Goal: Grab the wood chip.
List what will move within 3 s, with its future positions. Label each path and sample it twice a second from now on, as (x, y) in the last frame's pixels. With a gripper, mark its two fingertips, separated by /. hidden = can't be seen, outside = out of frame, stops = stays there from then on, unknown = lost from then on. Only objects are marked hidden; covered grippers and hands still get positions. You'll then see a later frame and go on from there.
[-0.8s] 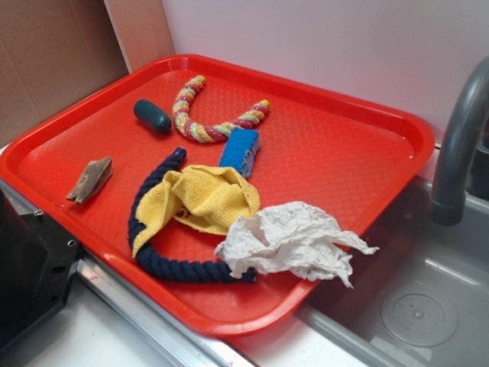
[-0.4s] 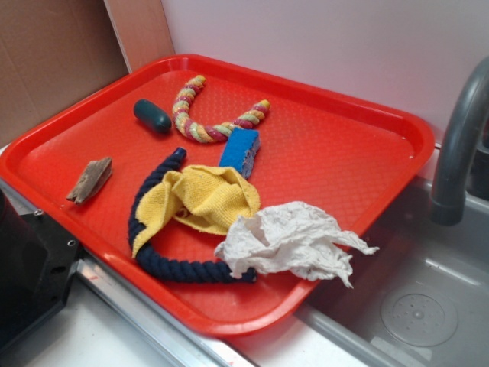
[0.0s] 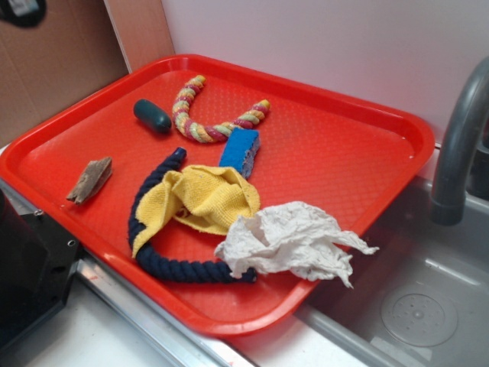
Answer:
brown wood chip: (90, 180) (90, 180) (90, 180) (90, 180) (90, 180) (78, 151) (59, 32)
robot's right gripper: outside/(27, 24) (22, 101)/(64, 100) (70, 137)/(112, 142) (69, 164)/(112, 171) (81, 187)/(118, 194) (76, 170)/(101, 175) (57, 41)/(80, 42)

